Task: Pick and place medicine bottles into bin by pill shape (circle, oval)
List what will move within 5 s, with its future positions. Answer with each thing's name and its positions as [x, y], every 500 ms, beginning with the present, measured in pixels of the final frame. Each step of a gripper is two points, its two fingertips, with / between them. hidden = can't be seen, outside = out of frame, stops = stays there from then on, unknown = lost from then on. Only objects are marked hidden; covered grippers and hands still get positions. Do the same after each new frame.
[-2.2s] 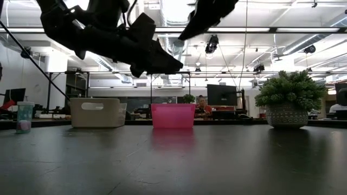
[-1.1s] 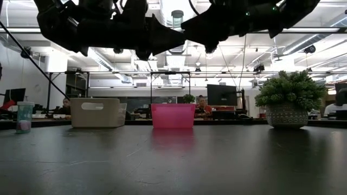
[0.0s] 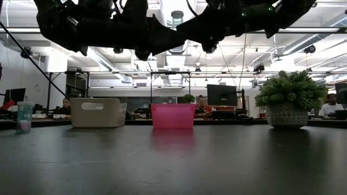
clear pill bottle: [177, 31] [179, 34] [197, 61] [197, 61] [196, 61] [185, 65] [167, 72] [128, 80] [107, 94] hidden hidden
left gripper: [187, 38]/[184, 43] [185, 42]/[181, 51] [177, 35]/[175, 44] [192, 42]/[188, 51] [198, 46]/[194, 53] [189, 52]/[185, 57] [172, 61]/[169, 63] [133, 72]/[129, 73] [109, 95]/[104, 95] [103, 107]/[99, 107] [105, 110]/[99, 110]
right gripper: [176, 28]/[179, 34] [179, 31]/[179, 37] [198, 64]/[199, 68] [196, 64]/[197, 68] [196, 64]/[197, 68] [196, 62]/[197, 67] stops

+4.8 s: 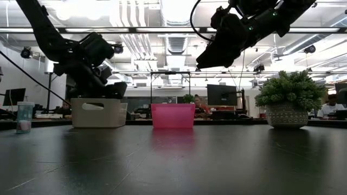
left gripper: [104, 110]/[100, 110] [106, 110]/[97, 110] [107, 104]/[95, 105] [124, 75]/[115, 78] [129, 43]/[125, 51] [127, 24]/[126, 36] [126, 14]/[126, 29] [130, 13]/[129, 22] [134, 12]/[132, 15] [134, 2]/[134, 13] [134, 0]/[134, 13]
right gripper: [196, 60]/[197, 67] [196, 60]/[197, 67] [196, 60]/[197, 67] [198, 63]/[200, 71] [209, 66]/[210, 75] [243, 74]/[242, 79] [281, 83]/[278, 80] outside outside outside outside

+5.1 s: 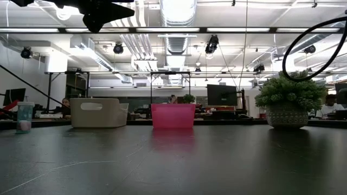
left gripper: [134, 0]/[134, 13] [134, 0]/[134, 13] [135, 1]/[136, 14] [137, 8]/[137, 21] [137, 8]/[137, 21] [137, 8]/[137, 21] [137, 8]/[137, 21] [137, 8]/[137, 21] [137, 8]/[137, 21] [143, 14]/[142, 27] [158, 29]/[155, 40]

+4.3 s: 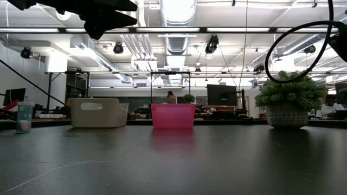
amber pill bottle: hidden hidden hidden [196, 55] [191, 49] [191, 49] [191, 48] hidden hidden hidden hidden
left gripper: [137, 8]/[137, 21] [152, 23]/[150, 35] [167, 39]/[163, 49] [182, 50]/[176, 59] [195, 46]/[187, 56] [197, 52]/[191, 60] [197, 49]/[193, 56] [198, 18]/[194, 25] [199, 0]/[196, 5] [200, 0]/[197, 3] [201, 0]/[198, 1]
right gripper: outside outside outside [197, 44]/[212, 46] [192, 38]/[206, 40] [192, 37]/[207, 40] [191, 36]/[207, 40] outside outside outside [194, 0]/[196, 0]

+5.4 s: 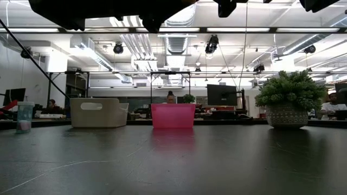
amber pill bottle: hidden [204, 2] [215, 34] [215, 35] [215, 36] [206, 41] [170, 51] [132, 75] [104, 96] [97, 104] [97, 110]
left gripper: [201, 0]/[198, 1] [192, 2]/[192, 14] [204, 5]/[201, 19] [222, 17]/[216, 29] [221, 18]/[217, 26] [212, 26]/[209, 32] [178, 39]/[175, 43] [139, 67]/[135, 68] [110, 90]/[106, 91] [101, 99]/[97, 100] [104, 100]/[96, 101]
right gripper: [194, 0]/[196, 0] [200, 0]/[201, 0] [211, 28]/[213, 31] [211, 29]/[213, 33] [211, 29]/[213, 34] [213, 26]/[210, 36] [212, 27]/[211, 37] [210, 32]/[211, 41] [209, 36]/[209, 44] stops

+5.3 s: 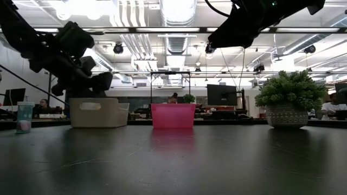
teal pill bottle: [24, 117] [24, 117] [24, 117] [24, 117] [24, 117] [24, 117] [24, 117] [24, 117] [25, 117] [57, 100] [106, 94]
left gripper: [107, 97]/[95, 100] [125, 64]/[119, 70] [99, 74]/[102, 73] [70, 82]/[81, 78] [32, 89]/[41, 86] [26, 94]/[34, 93] [24, 102]/[28, 100] [25, 109]/[28, 105] [26, 110]/[28, 107] [56, 93]/[59, 91] [103, 87]/[106, 85]
right gripper: [208, 38]/[209, 46] [209, 40]/[210, 48] [212, 46]/[213, 53] [214, 51]/[216, 58] stops

